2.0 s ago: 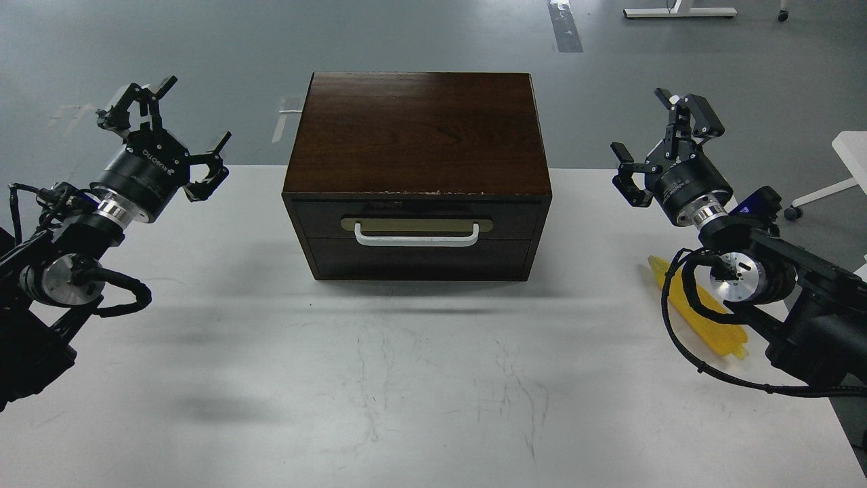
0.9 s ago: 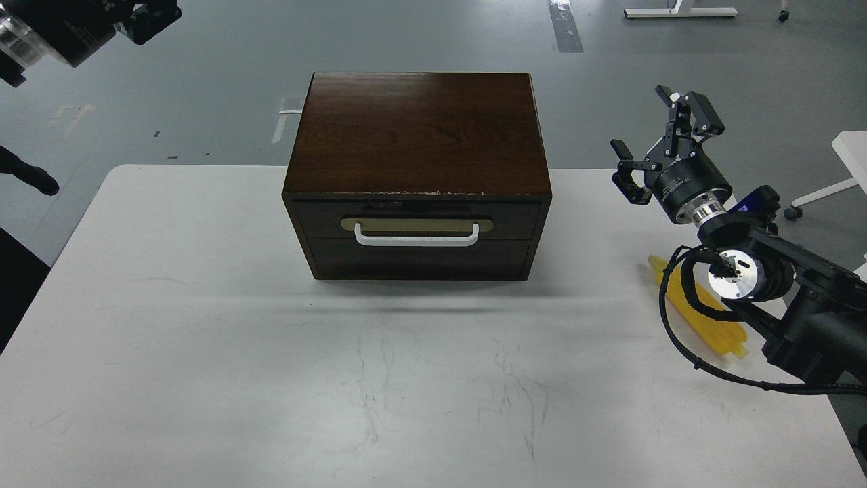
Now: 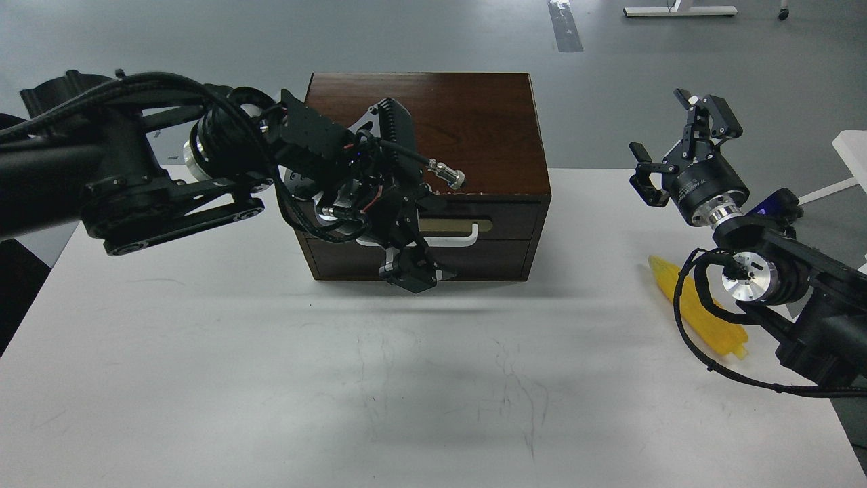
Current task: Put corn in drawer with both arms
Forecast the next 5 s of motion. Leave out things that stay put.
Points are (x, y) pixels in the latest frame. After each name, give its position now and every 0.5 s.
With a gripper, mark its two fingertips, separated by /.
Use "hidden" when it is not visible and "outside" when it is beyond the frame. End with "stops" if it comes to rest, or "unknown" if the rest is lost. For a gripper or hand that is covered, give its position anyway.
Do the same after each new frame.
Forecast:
dark wooden drawer with white handle: (416, 222) (416, 222) (416, 222) (416, 222) (416, 222) (416, 226) (416, 239) (416, 247) stops
robot's left gripper: (447, 267)/(436, 205) (447, 275)/(445, 211) (433, 285)/(431, 223) (419, 290)/(417, 230) (409, 298)/(408, 239) (417, 315)/(420, 254) (430, 342)/(440, 277) (427, 371)/(442, 303) (428, 358)/(442, 289) (516, 286)/(497, 220) outside/(348, 34)
robot's right gripper: (681, 94)/(638, 142) (681, 104)/(639, 151) (682, 106)/(639, 153) (680, 110)/(637, 157) (679, 116)/(637, 162) (679, 120)/(638, 166) (679, 125)/(638, 171) (679, 128)/(638, 174) (680, 129)/(639, 175) (681, 130)/(640, 176) (652, 141)/(615, 186)

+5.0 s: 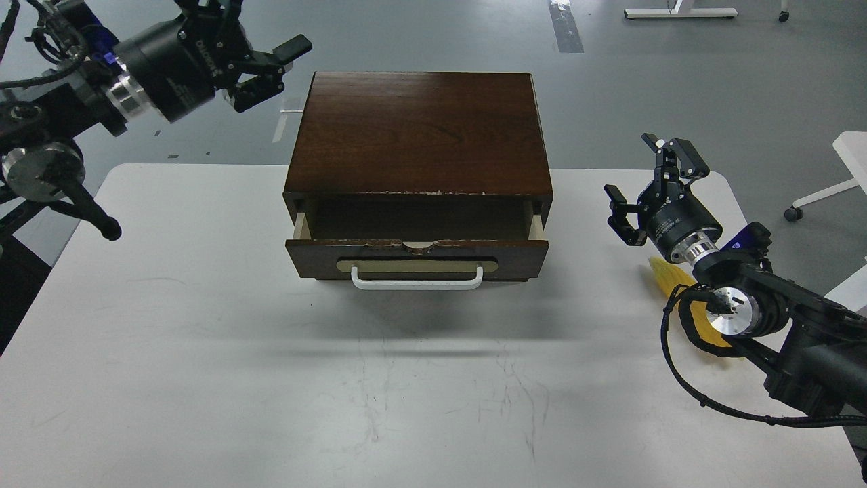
yellow corn cob: (699, 306) (699, 306) (699, 306) (699, 306) (699, 306) (696, 303) (668, 221) (460, 96) (370, 167) (400, 196) hidden
robot's left gripper: outside/(325, 30) (172, 65)/(216, 120) (179, 74)/(224, 128) (183, 73)/(227, 127) (184, 71)/(228, 125) (184, 74)/(227, 127) (182, 71)/(226, 125) (179, 67)/(223, 121) (172, 59)/(216, 115) (162, 54)/(207, 110) (160, 52)/(206, 109)
robot's right gripper: (650, 139)/(613, 185) (642, 135)/(612, 183) (620, 156)/(646, 186) (695, 248)/(742, 234) (701, 304)/(745, 285) (702, 315)/(706, 312) (686, 246)/(686, 246) (505, 100)/(505, 100) (399, 174)/(399, 174) (431, 212)/(433, 198) (438, 231)/(443, 197)

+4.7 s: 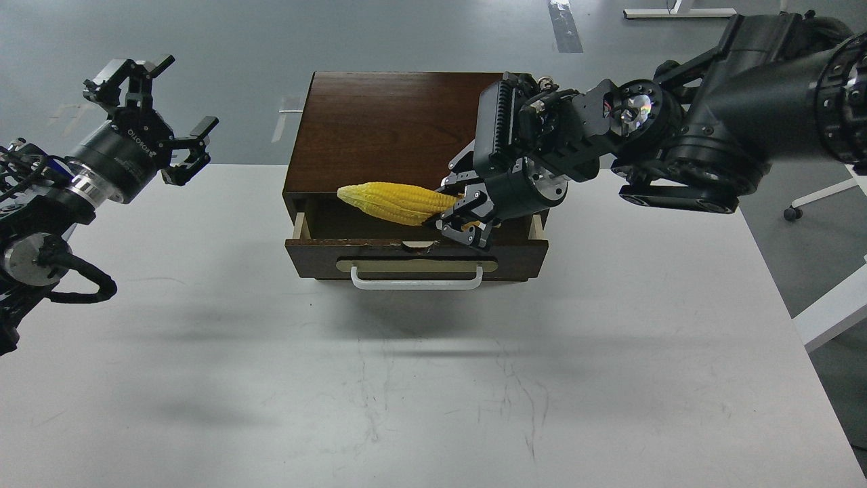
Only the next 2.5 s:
robot's right gripper: (436, 225)/(439, 197) (438, 233)/(444, 194) (439, 237)/(447, 187) (417, 217)/(430, 161) (416, 68)/(463, 56) (600, 11)/(586, 72)

